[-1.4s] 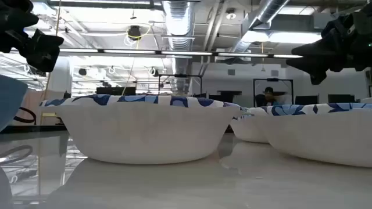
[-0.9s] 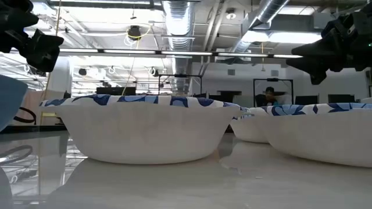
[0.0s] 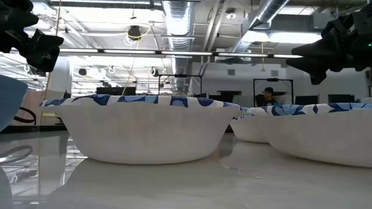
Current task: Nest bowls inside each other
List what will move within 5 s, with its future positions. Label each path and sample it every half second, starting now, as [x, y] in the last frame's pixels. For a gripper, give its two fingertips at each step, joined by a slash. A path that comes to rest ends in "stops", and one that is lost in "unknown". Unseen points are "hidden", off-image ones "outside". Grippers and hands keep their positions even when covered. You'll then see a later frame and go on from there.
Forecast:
robot's left gripper: [61, 38]/[38, 20] [61, 38]/[38, 20] [61, 39]/[39, 21] [70, 48]/[59, 28] [74, 54]/[68, 35] [76, 57]/[72, 38] [81, 37]/[77, 16] [83, 6]/outside outside outside outside
robot's right gripper: [290, 55]/[285, 65] [290, 55]/[285, 65] [290, 55]/[285, 65] [290, 55]/[285, 65] [290, 55]/[285, 65] [290, 55]/[285, 65] [290, 55]/[285, 65] [289, 56]/[285, 64] [288, 62]/[284, 59] outside outside

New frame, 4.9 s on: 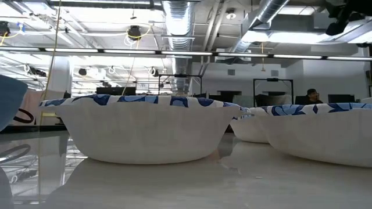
white paper bowl with blue pattern: [323, 134] [323, 134] [323, 134] [323, 134] [323, 134] [323, 134] [323, 134] [330, 134] [333, 131] [315, 115] [279, 80]
robot's left gripper: outside outside outside outside outside outside outside [93, 1]/outside stops
robot's right gripper: outside outside outside outside/[234, 1] [247, 13]/[238, 33] [264, 35]/[238, 56] [270, 79]/[241, 91] [290, 120]/[258, 126] [279, 124]/[273, 125] [281, 123]/[281, 123] [262, 89]/[261, 90]

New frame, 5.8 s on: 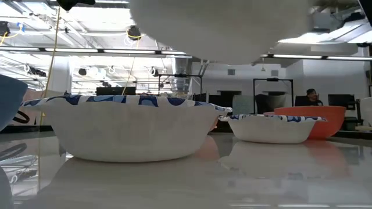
white paper bowl with blue pattern: [221, 24] [144, 52] [130, 73] [131, 87] [131, 101] [129, 109] [128, 115] [127, 119] stops
robot's left gripper: [94, 4]/outside [94, 4]/outside [95, 4]/outside [95, 5]/outside [96, 6]/outside [96, 6]/outside [96, 6]/outside [94, 11]/outside stops
robot's right gripper: [188, 29]/[188, 30] [152, 51]/[152, 51] [150, 66]/[150, 66] [151, 79]/[151, 80] [150, 80]/[149, 83] [150, 79]/[150, 85] [149, 70]/[149, 83] [174, 71]/[172, 78] [188, 33]/[191, 37] [224, 40]/[228, 42] [201, 41]/[208, 50]

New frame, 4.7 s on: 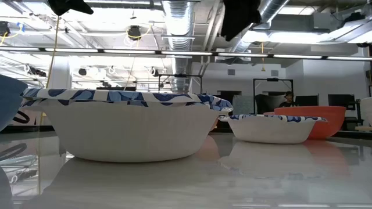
white paper bowl with blue pattern: hidden hidden hidden hidden hidden hidden [148, 87] [150, 65] [157, 38] [156, 36] [142, 67]
robot's right gripper: [220, 36]/[225, 41] [186, 56]/[196, 66] [180, 97]/[195, 108] [181, 110]/[197, 119] [181, 121]/[195, 128] [187, 124]/[188, 124] [172, 85]/[172, 85] [174, 70]/[175, 70] [171, 51]/[171, 51] [163, 50]/[163, 51] [162, 74]/[162, 76]

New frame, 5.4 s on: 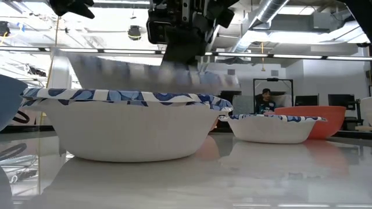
white paper bowl with blue pattern: [143, 87] [138, 93] [134, 100] [130, 105] stops
white paper bowl with blue pattern: [272, 128] [272, 128] [272, 128] [272, 128] [272, 128] [272, 128] [272, 128] [272, 128] [271, 128] [246, 113] [215, 95]
robot's right gripper: [160, 71]/[160, 75] [154, 57]/[155, 76] [149, 54]/[149, 74] [150, 55]/[152, 76] [201, 77]/[200, 87] [226, 91]/[222, 96] [246, 91]/[243, 96] [246, 118]/[241, 121] [250, 128]/[246, 131] [252, 129]/[252, 129] [231, 106]/[230, 106]

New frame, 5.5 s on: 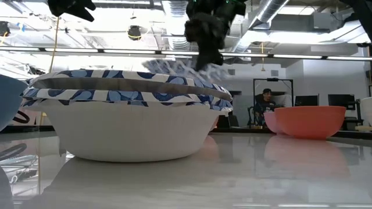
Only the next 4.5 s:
white paper bowl with blue pattern: [184, 77] [165, 50] [145, 22] [138, 38] [127, 50] [127, 76] [128, 91] stops
robot's right gripper: [195, 71]/[195, 71] [174, 38]/[174, 38] [171, 41]/[171, 41] [174, 61]/[174, 61] [170, 80]/[171, 81] [171, 77]/[175, 87] [171, 67]/[179, 86] [203, 49]/[208, 58] [249, 59]/[254, 61] [267, 89]/[273, 88]

